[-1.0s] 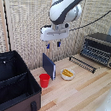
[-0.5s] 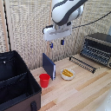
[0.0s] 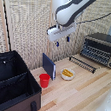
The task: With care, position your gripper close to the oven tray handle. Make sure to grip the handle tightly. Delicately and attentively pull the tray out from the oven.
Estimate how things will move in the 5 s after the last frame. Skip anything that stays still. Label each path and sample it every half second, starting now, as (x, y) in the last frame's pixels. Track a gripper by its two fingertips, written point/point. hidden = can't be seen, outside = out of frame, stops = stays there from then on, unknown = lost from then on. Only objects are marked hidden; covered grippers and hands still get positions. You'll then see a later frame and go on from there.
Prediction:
gripper: (67, 41)/(58, 45) (71, 39)/(63, 45) (73, 39)/(66, 46) (74, 40)/(68, 47) (78, 41)/(72, 49) (82, 43)/(77, 51) (87, 46)/(82, 53) (92, 48)/(87, 55) (96, 48)/(91, 55) (99, 47)/(94, 54) (99, 45)/(94, 50)

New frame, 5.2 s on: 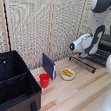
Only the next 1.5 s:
metal wire oven tray: (99, 54) (99, 54) (99, 54) (96, 55)
gripper: (97, 46)/(94, 50) (95, 49)/(94, 49) (94, 49)/(94, 50) (91, 50)/(91, 50)

